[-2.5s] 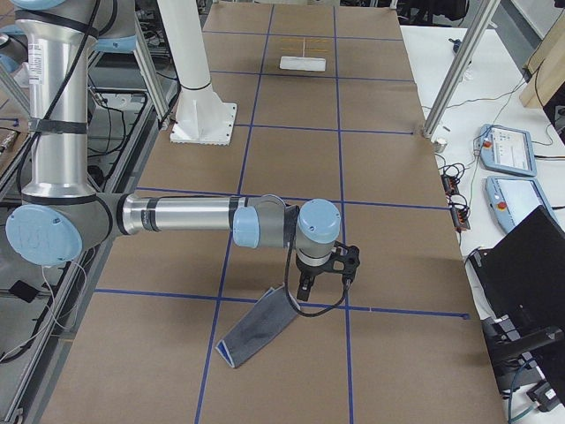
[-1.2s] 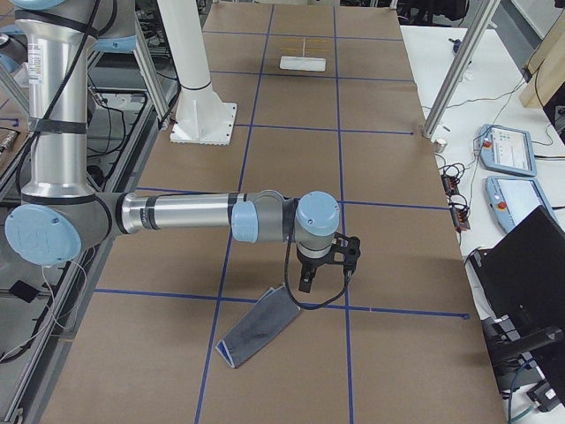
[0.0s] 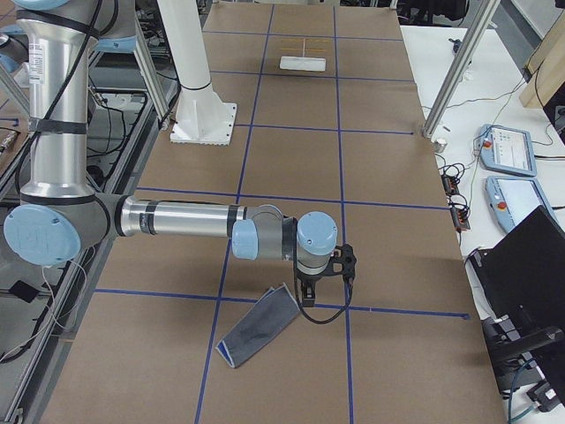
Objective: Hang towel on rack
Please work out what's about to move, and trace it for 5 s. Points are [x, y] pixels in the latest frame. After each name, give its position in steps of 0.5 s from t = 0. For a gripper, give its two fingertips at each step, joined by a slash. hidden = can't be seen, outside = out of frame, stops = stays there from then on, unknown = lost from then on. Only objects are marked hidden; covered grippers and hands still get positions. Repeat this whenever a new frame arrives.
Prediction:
grey towel with blue edge: [259, 327] [259, 327] [259, 327] [259, 327] [259, 327] [259, 327] [260, 326] [268, 323] [288, 300] [312, 245] [336, 191]
robot's left gripper: outside/[321, 2] outside/[321, 2] outside/[321, 2] outside/[322, 2] outside/[322, 2] outside/[323, 2] outside/[324, 2] outside/[324, 2] outside [350, 11]/[353, 17] [343, 42]/[352, 45]
robot's right gripper: [305, 267]/[306, 298] [306, 284]/[311, 314] [302, 283]/[310, 310] [296, 284]/[304, 310] [288, 294]/[296, 321] [284, 298]/[291, 323] [291, 307]/[291, 309] [301, 303]/[301, 303] [322, 278]/[322, 278] [343, 212]/[343, 212] [358, 150]/[358, 151]

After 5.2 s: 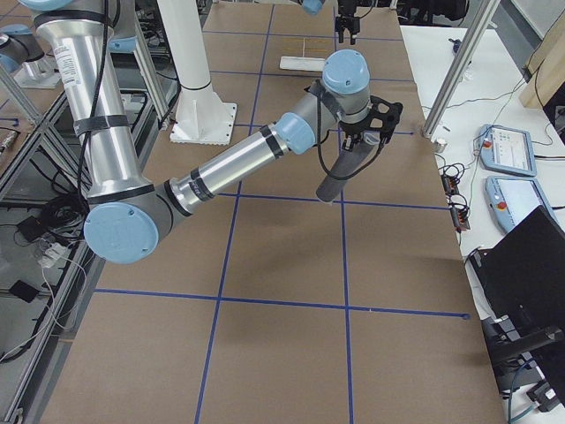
grey towel with blue edge: [346, 168] [343, 144] [340, 120] [338, 107] [335, 105] [332, 107] [330, 112] [324, 115] [315, 117] stops
robot's left gripper: [338, 50]/[350, 52] [334, 60]/[348, 61] [333, 68]/[349, 68] [334, 74]/[350, 72] [332, 82]/[348, 79] [332, 82]/[350, 81] [330, 81]/[349, 81] [331, 79]/[350, 80] [332, 82]/[350, 83] [329, 89]/[346, 91] [324, 92]/[340, 95]
robot's right gripper: [361, 131]/[361, 131] [362, 102]/[361, 102] [351, 88]/[351, 89] [348, 83]/[347, 84] [343, 78]/[343, 78] [334, 80]/[334, 80] [333, 86]/[333, 87] [326, 92]/[327, 92] [315, 93]/[315, 93] [313, 95]/[313, 96] [318, 95]/[318, 95]

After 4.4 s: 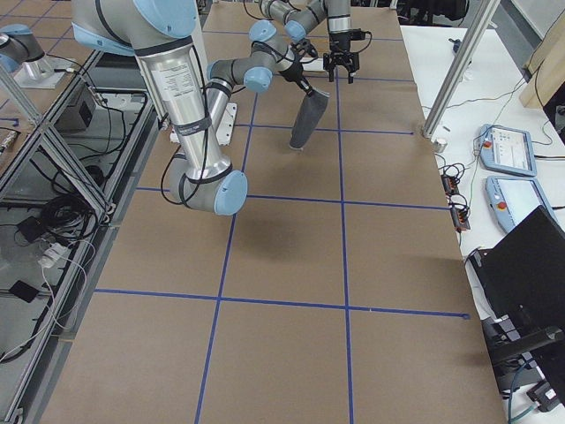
grey towel with blue edge: [309, 118] [313, 118] [316, 117] [319, 116] [318, 115] [317, 115] [317, 116] [317, 116] [318, 116] [330, 103] [334, 87]
robot's left gripper: [330, 87]/[347, 90] [325, 91]/[342, 94] [319, 96]/[334, 99] [325, 101]/[326, 101] [324, 100]/[327, 101] [318, 96]/[333, 100] [321, 99]/[330, 101] [324, 100]/[327, 101] [326, 100]/[326, 100] [336, 92]/[336, 92] [337, 72]/[337, 72]
robot's right gripper: [312, 95]/[312, 95] [317, 95]/[317, 96] [320, 93]/[320, 93] [320, 92]/[321, 92] [320, 91]/[320, 91] [320, 91]/[320, 92] [320, 91]/[320, 92] [320, 92]/[320, 92] [317, 90]/[320, 92] [305, 89]/[315, 99] [306, 108]/[316, 121]

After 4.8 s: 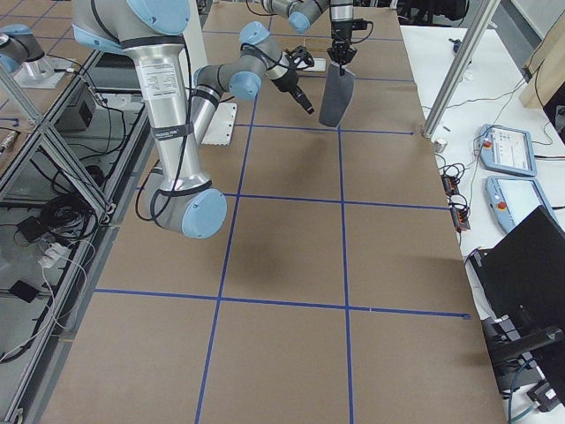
grey towel with blue edge: [337, 95] [330, 76] [323, 58] [317, 52] [312, 46] [310, 42] [309, 43] [308, 46] stops
robot's left gripper: [340, 81]/[341, 82] [331, 59]/[332, 59] [326, 44]/[326, 44] [318, 35]/[318, 35] [315, 27]/[315, 27] [310, 24]/[310, 24] [309, 23]/[309, 23] [310, 25]/[311, 27] [314, 20]/[316, 28] [319, 7]/[318, 17] [322, 2]/[318, 12]
robot's right gripper: [300, 98]/[311, 110] [317, 127]/[328, 139] [344, 171]/[357, 187] [356, 197]/[367, 218] [352, 216]/[360, 240] [342, 237]/[349, 263] [340, 241]/[345, 267] [334, 247]/[339, 274] [321, 269]/[326, 297] [320, 291]/[323, 321] [341, 275]/[340, 306]

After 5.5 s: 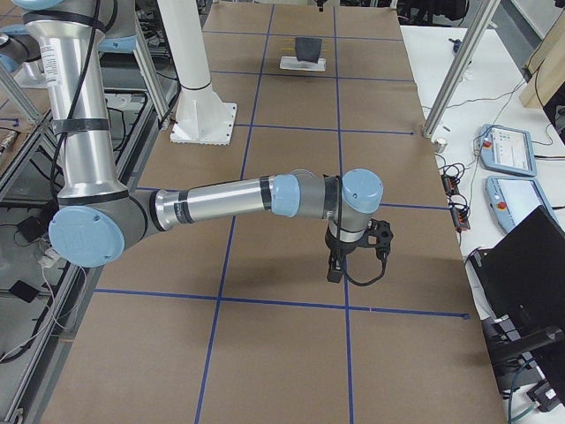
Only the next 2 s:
robot's left gripper: [323, 2]/[320, 12] outside/[319, 7] outside stops
robot's right gripper: [335, 246]/[333, 277] [324, 253]/[321, 284] [325, 250]/[323, 280] [326, 248]/[325, 279] [320, 258]/[318, 288]

